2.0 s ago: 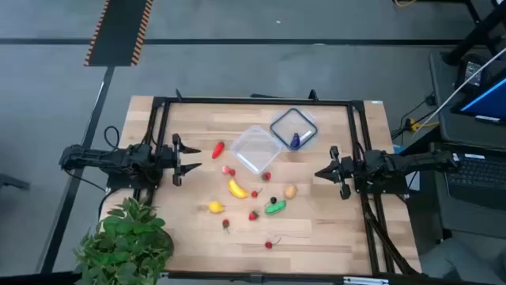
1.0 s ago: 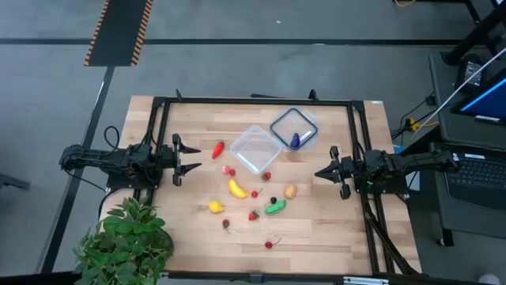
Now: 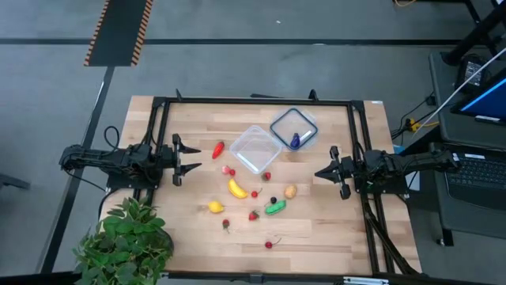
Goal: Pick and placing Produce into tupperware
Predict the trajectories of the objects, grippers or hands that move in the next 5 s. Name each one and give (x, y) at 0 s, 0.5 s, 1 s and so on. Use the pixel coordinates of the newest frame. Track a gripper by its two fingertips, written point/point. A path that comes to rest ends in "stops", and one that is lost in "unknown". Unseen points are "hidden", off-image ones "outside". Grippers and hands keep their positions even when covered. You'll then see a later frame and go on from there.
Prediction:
robot's left gripper: (202, 152)/(202, 164) (202, 152)/(202, 164) (202, 152)/(202, 164) (202, 152)/(202, 164) (202, 152)/(202, 164) (202, 152)/(202, 164) (202, 152)/(202, 164) (202, 152)/(202, 164) (202, 159)/(201, 169) (201, 165)/(201, 168) (201, 165)/(201, 165)

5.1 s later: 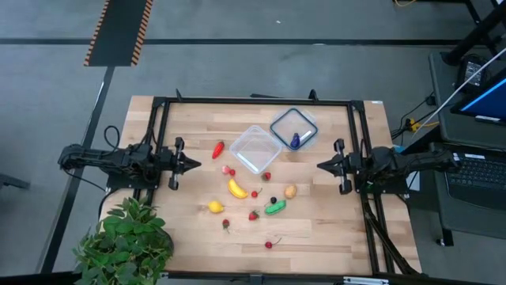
robot's left gripper: (202, 165)/(202, 165) (210, 164)/(210, 164) (215, 173)/(215, 173) (216, 188)/(216, 188) (216, 179)/(216, 179) (217, 177)/(217, 179) (217, 176)/(217, 179) (218, 173)/(217, 177) (214, 168)/(214, 179) (214, 178)/(213, 191) (216, 198)/(213, 211)
robot's right gripper: (318, 166)/(317, 165) (310, 166)/(310, 166) (309, 166)/(309, 166) (308, 171)/(308, 171) (308, 171)/(307, 170) (309, 179)/(309, 179) stops

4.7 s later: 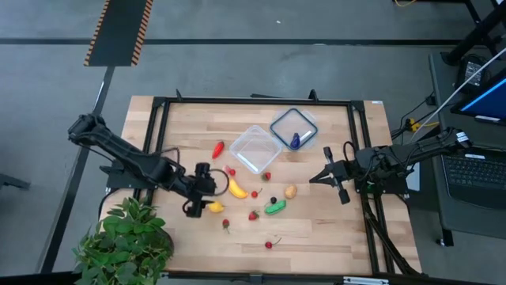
yellow lemon: (216, 207) (216, 207) (216, 207) hidden hidden hidden hidden hidden (217, 196) (219, 182) (220, 185)
robot's left gripper: (217, 189)/(214, 203) (216, 199)/(214, 212) (217, 200)/(214, 213) (217, 200)/(215, 213) (217, 202)/(215, 215) (218, 203)/(216, 215) (218, 203)/(217, 214) (217, 202)/(215, 212) (220, 188)/(218, 199) (221, 173)/(221, 185) (228, 175)/(228, 186)

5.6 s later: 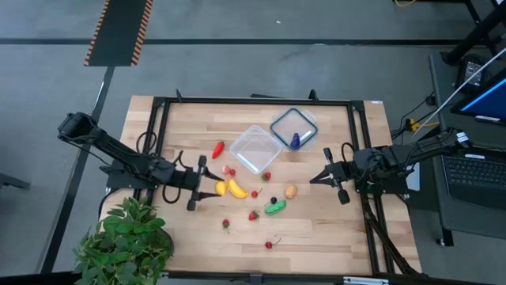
yellow lemon: (221, 188) (225, 187) (241, 174) (256, 157) (253, 144) (255, 139) (258, 140) (258, 141) hidden hidden hidden
robot's left gripper: (225, 183)/(222, 195) (228, 181)/(224, 193) (246, 169)/(244, 180) (258, 148)/(258, 158) (254, 135)/(254, 145) stops

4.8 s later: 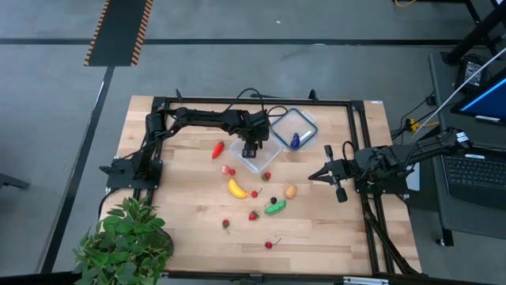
yellow lemon: hidden hidden (251, 147) (249, 151) (247, 154) stops
robot's left gripper: (257, 136)/(256, 145) (257, 136)/(257, 147) (253, 136)/(252, 151) (255, 126)/(255, 142) (249, 142)/(250, 159) (230, 160)/(232, 178) (218, 171)/(219, 189) (216, 177)/(216, 196) stops
robot's right gripper: (309, 180)/(309, 179) (309, 180)/(309, 179) (309, 180)/(309, 179) (308, 180)/(308, 179) (310, 186)/(309, 185) (301, 190)/(301, 190) (291, 196)/(291, 196) (288, 199)/(288, 198) (282, 191)/(282, 190) (284, 192)/(283, 185) (280, 203)/(277, 189)

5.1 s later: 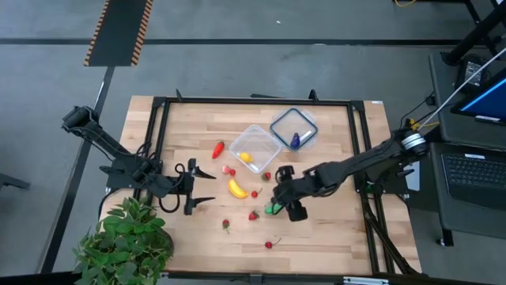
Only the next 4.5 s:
green cucumber: (275, 207) (275, 207) hidden hidden hidden hidden hidden (279, 182) (293, 177) (305, 173)
dark cherry: (274, 200) hidden hidden hidden hidden hidden hidden (267, 188) stops
robot's right gripper: (280, 206)/(277, 192) (276, 218)/(272, 205) (277, 220)/(273, 207) (277, 219)/(274, 207) (277, 215)/(275, 208) (277, 213)/(276, 206) (274, 197)/(273, 190) (279, 189)/(279, 182) (291, 184)/(290, 176) (303, 179)/(302, 172)

